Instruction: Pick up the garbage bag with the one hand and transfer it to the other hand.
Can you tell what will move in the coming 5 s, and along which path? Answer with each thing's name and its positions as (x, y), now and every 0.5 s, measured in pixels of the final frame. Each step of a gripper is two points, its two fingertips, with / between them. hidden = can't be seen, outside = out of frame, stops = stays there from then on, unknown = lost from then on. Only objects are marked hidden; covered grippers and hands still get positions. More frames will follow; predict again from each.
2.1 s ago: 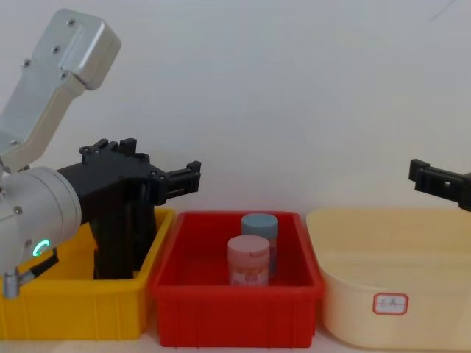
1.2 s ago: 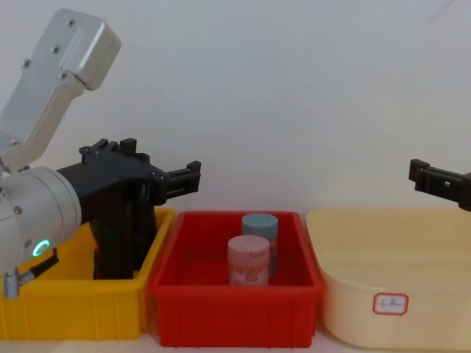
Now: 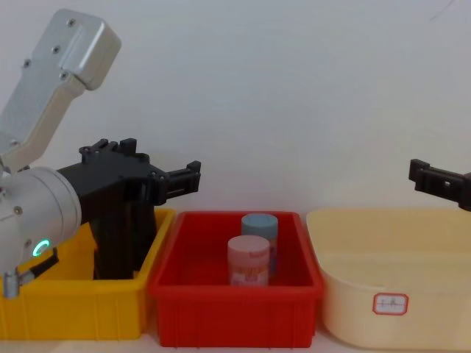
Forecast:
robot's left gripper: (135, 144)/(195, 169) (135, 144)/(195, 169) (134, 143)/(195, 169) (92, 149)/(153, 175) (52, 162)/(111, 185) (49, 170)/(105, 190) (52, 181)/(106, 197) (72, 193)/(124, 210) (92, 198)/(142, 216) (98, 195)/(148, 213) (96, 193)/(143, 210)

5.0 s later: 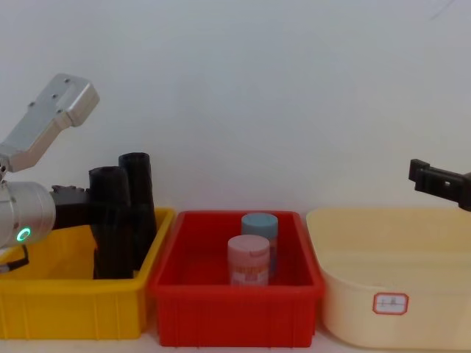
black garbage bag roll: (112, 235) (110, 234) (115, 222) (127, 173) (135, 110) (184, 80) (241, 88) (255, 90) (270, 92) (276, 93) (276, 93)
robot's left gripper: (96, 193)/(143, 210) (105, 196)/(132, 206) (109, 189)/(132, 198) (123, 136)/(147, 142) (132, 74)/(156, 78) (180, 46)/(204, 46) (239, 52)/(263, 52) (264, 55)/(289, 55) (271, 56)/(297, 56) stops
robot's right gripper: (411, 166)/outside (411, 166)/outside (411, 166)/outside (411, 166)/outside (411, 166)/outside (411, 166)/outside (411, 165)/outside (403, 160)/(467, 149) (364, 153)/(418, 138) (316, 154)/(362, 134) (295, 151)/(339, 131)

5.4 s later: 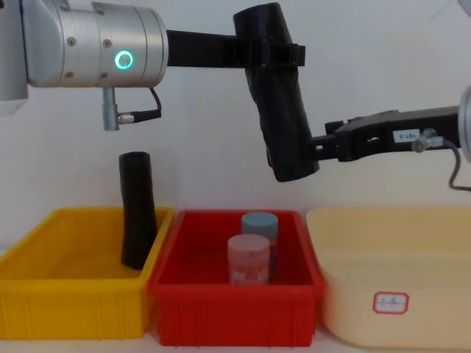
black garbage bag roll: (277, 93) (276, 93) (276, 93) (272, 95) (268, 96) (275, 90) (282, 84) (297, 79) (349, 82) (401, 84) (437, 106)
robot's left gripper: (274, 56)/(300, 57) (274, 56)/(300, 57) (274, 56)/(300, 57) (274, 56)/(300, 57) (274, 56)/(300, 57) (274, 56)/(300, 57) (270, 56)/(306, 57) (260, 55)/(315, 57) (260, 56)/(315, 57) (260, 56)/(315, 57) (235, 64)/(290, 68)
robot's right gripper: (280, 147)/(324, 128) (253, 146)/(298, 127) (227, 155)/(272, 136) (220, 157)/(263, 139) (227, 154)/(253, 143) (228, 154)/(252, 144) (236, 147)/(261, 138) (253, 131)/(279, 124) (301, 119)/(328, 115) (359, 131)/(387, 126) (400, 156)/(430, 150)

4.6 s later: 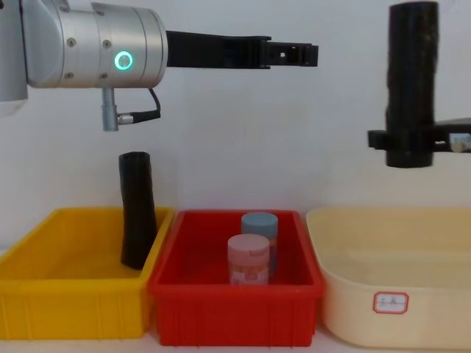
black garbage bag roll: (411, 85) (444, 111) (467, 139) (464, 218) (458, 263) (455, 264) (452, 264) stops
robot's left gripper: (258, 56)/(313, 58) (226, 68)/(281, 72) (173, 95)/(228, 104) (139, 117)/(195, 128) (129, 123)/(185, 135) (126, 125)/(182, 137) stops
robot's right gripper: (369, 135)/(397, 130) (407, 162)/(437, 156) (440, 187)/outside (464, 209)/outside (467, 218)/outside (455, 217)/outside (387, 221)/(440, 201) (339, 235)/(387, 212) (324, 220)/(369, 195) (324, 204)/(368, 178) (299, 202)/(342, 184)

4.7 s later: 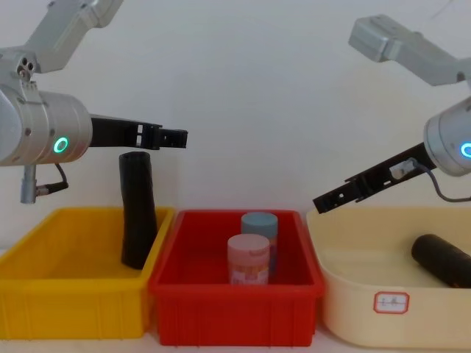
robot's right gripper: (315, 205)/(359, 181) (288, 198)/(332, 183) (269, 202)/(312, 192) (248, 215)/(291, 203) (230, 232)/(273, 214) (225, 246)/(267, 225) (229, 252)/(270, 230) (224, 260)/(264, 238) (223, 265)/(263, 242) (230, 263)/(256, 247) (231, 260)/(258, 244)

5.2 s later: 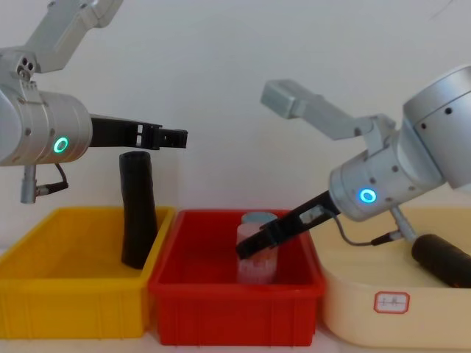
pink-lidded toothpick jar: (257, 260) (279, 226) (309, 179) (364, 148) (406, 200) (406, 268) (415, 272) stops
robot's right gripper: (236, 251)/(263, 237) (258, 214)/(286, 204) (291, 164)/(320, 158) (346, 132)/(377, 128) (385, 184)/(417, 178) (396, 220)/(433, 213) (395, 231)/(444, 221) (396, 201)/(447, 190) (401, 157)/(456, 145) (392, 146)/(451, 133) (389, 143)/(449, 130)

